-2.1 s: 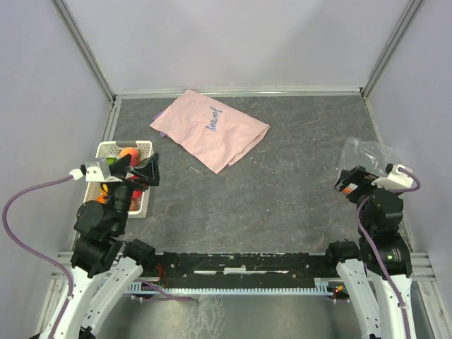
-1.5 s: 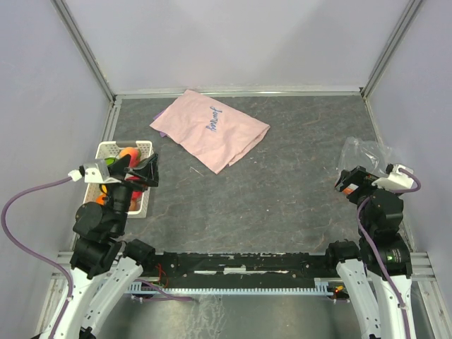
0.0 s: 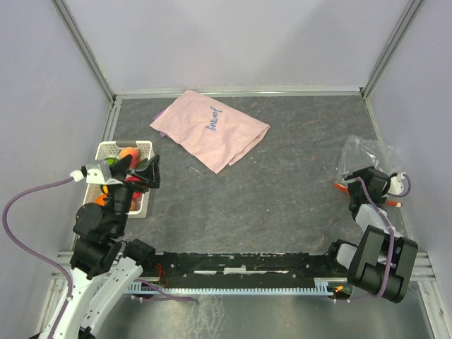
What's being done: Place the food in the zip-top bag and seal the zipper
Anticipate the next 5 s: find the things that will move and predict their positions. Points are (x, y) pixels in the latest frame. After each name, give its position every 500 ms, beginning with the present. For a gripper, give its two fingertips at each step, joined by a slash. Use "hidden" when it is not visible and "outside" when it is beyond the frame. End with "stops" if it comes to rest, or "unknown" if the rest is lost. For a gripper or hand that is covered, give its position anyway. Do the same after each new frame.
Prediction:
clear zip-top bag with orange zipper: (370, 169) (360, 160) (340, 155) (311, 150) (297, 154) (283, 159) (278, 161) (274, 162) stops
robot's left gripper: (133, 154)/(158, 154) (137, 153)/(162, 154) (165, 152)/(188, 155) (190, 166)/(208, 167) (220, 179)/(239, 184) (251, 181)/(269, 190) (265, 183)/(277, 191) (272, 189)/(273, 190) stops
robot's right gripper: (349, 176)/(357, 195) (354, 182)/(354, 182) (337, 172)/(337, 172) (309, 166)/(309, 166) (292, 169)/(292, 169) (280, 175)/(280, 175) (276, 177)/(276, 177) (275, 178)/(278, 179) (299, 168)/(310, 172) (292, 178)/(303, 182) (287, 169)/(296, 174)

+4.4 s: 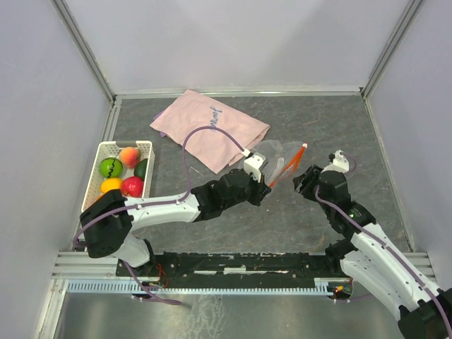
clear zip-top bag with orange zipper: (273, 162) (272, 164) (270, 165) (281, 160) (288, 158) (277, 165) (268, 169) (267, 171) (267, 173) (261, 175) (257, 175)
robot's left gripper: (270, 189)/(270, 189) (270, 189)/(270, 189) (270, 192)/(271, 192) (260, 181)/(273, 188) (263, 161)/(282, 169) (255, 162)/(273, 167) (240, 167)/(249, 169) (248, 172)/(248, 172) (250, 172)/(250, 172) (235, 172)/(235, 172) (234, 176)/(234, 176)
robot's right gripper: (294, 179)/(305, 183) (288, 169)/(298, 175) (284, 176)/(285, 176) (291, 164)/(291, 164) (289, 158)/(289, 158) (278, 162)/(278, 162) (271, 163)/(271, 163) (267, 165)/(271, 164) (262, 173)/(270, 169) (286, 164)/(286, 164) (274, 165)/(278, 163)

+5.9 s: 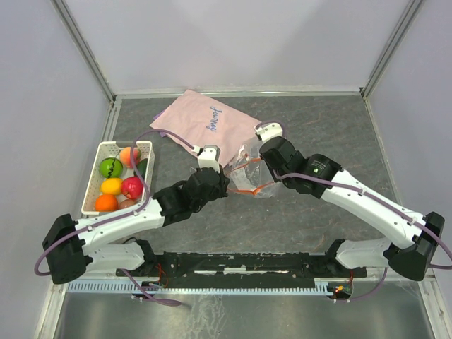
clear zip-top bag with orange zipper: (254, 170) (261, 176) (267, 175) (261, 177) (255, 179) (255, 181) (255, 182) (255, 182) (258, 182) stops
red apple: (132, 187) (132, 187) (132, 187) hidden (132, 187) (131, 188) (129, 187) (129, 186) (126, 180) (131, 182) (131, 185)
robot's left gripper: (228, 179)/(228, 179) (224, 173)/(237, 174) (195, 163)/(216, 160) (151, 174)/(174, 164) (125, 180)/(145, 164) (119, 193)/(135, 178) (121, 193)/(136, 178) (122, 190)/(134, 178) (121, 184)/(133, 172) (125, 185)/(136, 174) (123, 189)/(137, 176)
robot's right gripper: (278, 165)/(278, 165) (276, 164)/(276, 164) (276, 161)/(276, 161) (263, 164)/(263, 164) (252, 170)/(252, 170) (252, 172)/(252, 172) (253, 173)/(253, 173) (252, 174)/(252, 174) (256, 174)/(256, 174) stops

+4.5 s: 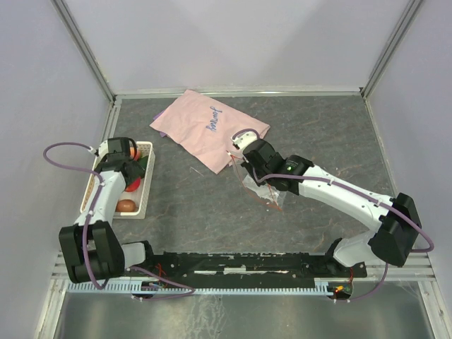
clear zip-top bag with orange zipper: (259, 181) (260, 182) (259, 183) (259, 184) (261, 184) (260, 181) (258, 181) (254, 181) (254, 181) (250, 182) (245, 182)
red apple: (131, 182) (131, 185) (128, 188) (128, 189) (129, 183) (140, 170) (172, 165) (206, 168) (225, 171) (224, 177) (221, 180)
robot's left gripper: (125, 185)/(136, 175) (122, 189)/(137, 176) (115, 193)/(131, 177) (118, 198)/(135, 183) (118, 192)/(134, 177) (128, 177)/(143, 163) (162, 168)/(178, 159) (198, 168)/(212, 165) (223, 173)/(236, 172) (217, 179)/(232, 176) (214, 182)/(231, 178)
robot's right gripper: (257, 172)/(257, 172) (257, 175)/(257, 175) (257, 176)/(257, 176) (256, 175)/(256, 175) (257, 176)/(257, 176) (258, 172)/(258, 172) (255, 174)/(255, 174) (246, 172)/(246, 172) (245, 174)/(245, 174) (238, 172)/(238, 172) (232, 173)/(232, 173)

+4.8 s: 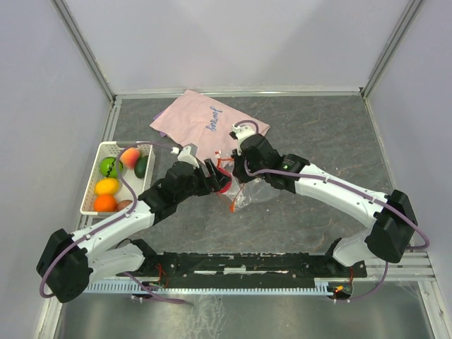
clear zip-top bag with orange zipper: (247, 183) (243, 180) (238, 178) (239, 178) (238, 177) (237, 177) (240, 178) (239, 178) (236, 178) (237, 176) (241, 168)
red apple: (221, 180) hidden hidden (208, 172) hidden (209, 171) (211, 172) (222, 177) (238, 185) (248, 187) (254, 182)
robot's left gripper: (212, 182)/(229, 178) (210, 182)/(229, 178) (195, 178)/(216, 174) (200, 178)/(221, 175) (200, 180)/(221, 177) (193, 177)/(215, 173) (202, 177)/(224, 175) (201, 177)/(223, 174) (199, 178)/(221, 175) (205, 182)/(209, 181) (212, 168)/(212, 168)
robot's right gripper: (234, 173)/(234, 173) (228, 172)/(228, 172) (228, 174)/(228, 174) (227, 175)/(227, 175) (223, 175)/(223, 175) (227, 175)/(227, 175) (226, 175)/(226, 175) (227, 175)/(227, 175) (226, 173)/(226, 173) (229, 174)/(229, 174) (250, 156)/(250, 156)

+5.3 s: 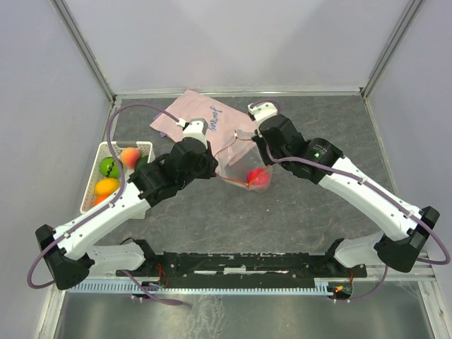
clear zip-top bag with orange zipper: (244, 162) (250, 162) (255, 162) (261, 159) (266, 158) (266, 157) (265, 158) (264, 159) (265, 159) (267, 161) (267, 163)
red apple: (258, 178) (258, 179) (258, 179) (264, 174) (270, 171) (270, 171) (269, 172) (269, 173) (269, 173) (271, 176) (272, 181)
peach: (131, 157) (131, 157) (131, 157) (131, 157) hidden (131, 159) (131, 159) (130, 158) (127, 153) (141, 150) (173, 147)
robot's left gripper: (216, 162)/(216, 162) (219, 165)/(226, 166) (194, 160)/(217, 160) (153, 159)/(178, 151) (132, 167)/(153, 154) (122, 171)/(140, 157) (120, 165)/(138, 151) (123, 167)/(139, 156) (118, 161)/(134, 151) (122, 160)/(139, 148) (164, 152)/(183, 146)
robot's right gripper: (265, 148)/(265, 148) (265, 149)/(265, 149) (263, 147)/(263, 147) (269, 142)/(269, 142) (280, 139)/(280, 139) (281, 140)/(281, 140) (279, 141)/(279, 141) (277, 143)/(277, 143) (276, 144)/(276, 144) (276, 146)/(276, 146) (273, 146)/(273, 146)

